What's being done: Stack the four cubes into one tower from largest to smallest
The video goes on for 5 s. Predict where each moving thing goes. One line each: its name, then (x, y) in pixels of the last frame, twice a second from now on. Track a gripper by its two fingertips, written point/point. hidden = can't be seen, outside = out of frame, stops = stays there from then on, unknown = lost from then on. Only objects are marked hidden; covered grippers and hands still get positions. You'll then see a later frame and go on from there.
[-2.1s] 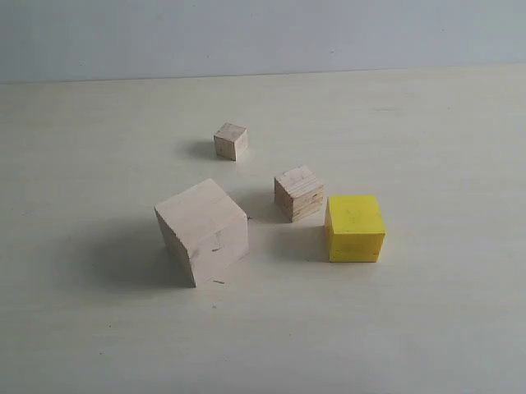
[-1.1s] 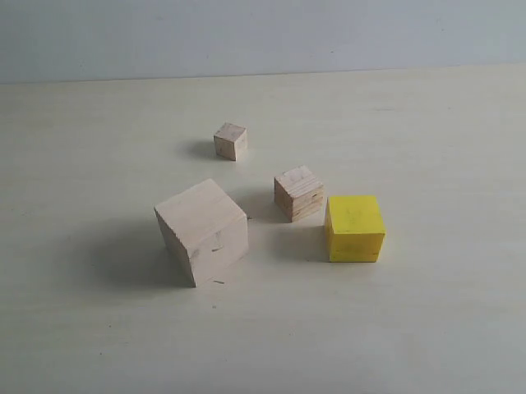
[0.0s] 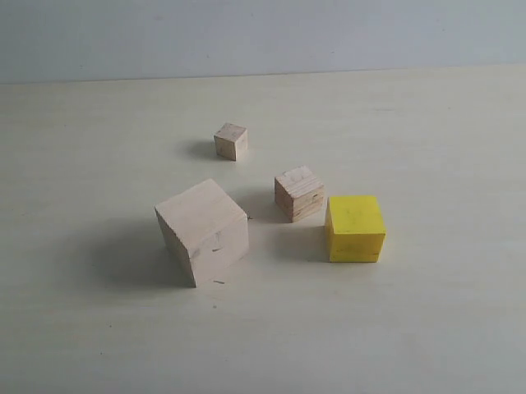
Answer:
large wooden cube: (202, 231) (202, 231) (202, 231) (202, 231) (202, 231) (202, 231) (202, 231) (226, 217) (230, 212) (233, 208) (233, 208)
robot's left gripper: outside outside outside (56, 151)/(56, 151) (85, 200)/(96, 203) (103, 238)/(136, 248) (138, 248)/(166, 261) (168, 225)/(196, 233) (173, 207)/(202, 213) (172, 189)/(201, 195) (174, 182)/(203, 188)
robot's right gripper: outside outside outside (473, 129)/(473, 129) (456, 131)/(456, 131) (439, 163)/(439, 163) (438, 162)/(439, 162) stops

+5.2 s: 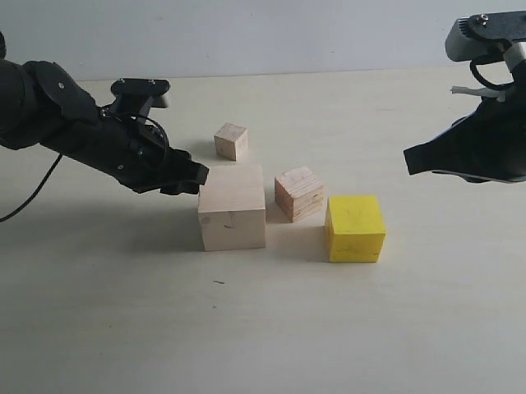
yellow cube: (355, 228) (355, 228) (355, 228) (355, 228) (355, 228) (355, 228) (355, 228) (360, 231) (345, 165) (301, 156) (251, 166)
robot's left gripper: (174, 182)/(203, 188) (173, 179)/(202, 185) (109, 100)/(141, 99) (14, 152)/(46, 161) (10, 176)/(43, 187) (8, 174)/(42, 185) (7, 174)/(41, 185) (7, 174)/(41, 185) (7, 174)/(41, 185) (6, 167)/(40, 178) (14, 188)/(49, 197)
robot's right gripper: (434, 164)/(434, 164) (434, 164)/(434, 164) (416, 165)/(424, 165) (325, 158)/(386, 159) (317, 169)/(383, 160) (318, 207)/(384, 205) (326, 215)/(390, 211) (332, 215)/(384, 213) (325, 148)/(384, 147) (221, 104)/(284, 107) (210, 148)/(267, 147)

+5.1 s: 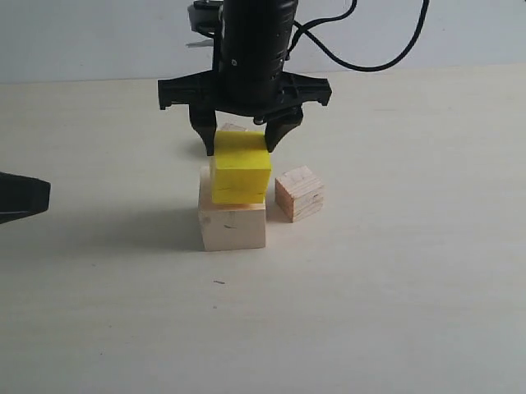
yellow cube: (241, 167) (224, 144) (233, 160) (235, 162) (236, 166) (231, 169) stops
robot's right gripper: (209, 149)/(266, 149) (195, 125)/(251, 126) (203, 142)/(259, 140) (205, 144)/(260, 141) (206, 149)/(261, 146) (196, 151)/(256, 151) (194, 151)/(254, 154) (195, 131)/(257, 133) (232, 72)/(296, 63) (315, 69)/(371, 53) (303, 144)/(349, 135)

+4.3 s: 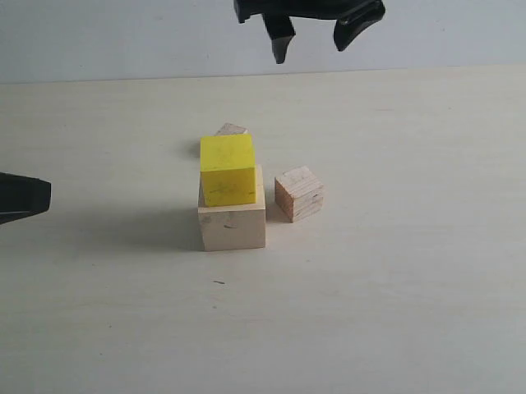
medium wooden cube: (299, 194) (299, 194) (299, 194) (299, 194) (299, 194) (312, 167) (337, 117) (278, 90) (249, 102) (243, 124) (240, 126)
robot's left gripper: (14, 187)/(49, 196) (13, 185)/(48, 197) (11, 180)/(46, 192) (10, 180)/(46, 193) (10, 178)/(46, 192) (10, 178)/(46, 192) (10, 178)/(46, 191) (11, 177)/(47, 190) (14, 178)/(49, 189) stops
robot's right gripper: (280, 56)/(340, 45) (314, 112)/(365, 104) (292, 166)/(335, 158) (285, 175)/(328, 169) (282, 191)/(324, 186) (298, 195)/(334, 189) (319, 140)/(360, 132) (251, 74)/(307, 82) (213, 87)/(271, 100) (208, 119)/(264, 130) (206, 120)/(262, 130)

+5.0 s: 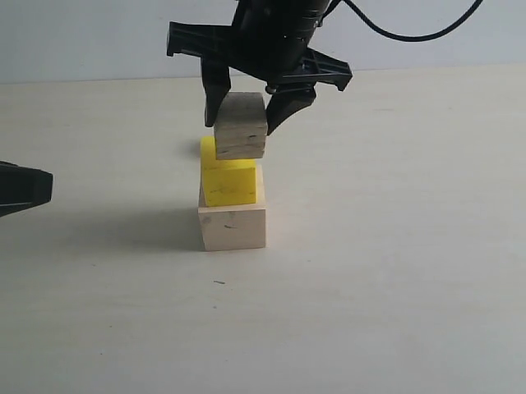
medium wooden cube: (240, 126) (236, 127) (231, 131) (228, 136) (228, 136) (225, 137) stops
robot's left gripper: (16, 177)/(51, 187) (17, 177)/(51, 187) (17, 177)/(51, 187) (17, 176)/(51, 187) (17, 176)/(51, 187) (17, 176)/(51, 187) (17, 176)/(51, 187) (78, 182)/(78, 182) (138, 148)/(139, 148) (183, 141)/(184, 141) (193, 137)/(193, 137)
robot's right gripper: (206, 120)/(261, 130) (201, 123)/(255, 132) (193, 125)/(248, 135) (194, 132)/(248, 141) (194, 132)/(248, 141) (190, 126)/(248, 136) (193, 100)/(252, 110) outside (432, 73)/(432, 73) (463, 131)/(464, 131) (457, 146)/(457, 146)

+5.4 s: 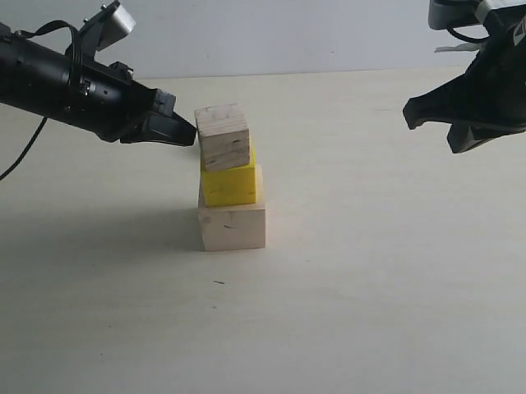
robot's left gripper: (194, 138)/(195, 137) (196, 128)/(196, 128) (196, 127)/(196, 127) (199, 127)/(200, 127) (199, 126)/(199, 126) (191, 142)/(192, 142) (208, 149)/(208, 149) (202, 149)/(202, 149) (192, 156)/(193, 157) (193, 162)/(194, 162) (195, 162)/(195, 162)
robot's right gripper: (456, 145)/(456, 145) (456, 145)/(456, 145) (456, 145)/(456, 145) (455, 145)/(456, 145) (454, 143)/(455, 143) (452, 143)/(452, 143) (452, 143)/(452, 143) (423, 154)/(423, 154) (331, 165)/(331, 165) (298, 173)/(299, 173) (279, 177)/(279, 177)

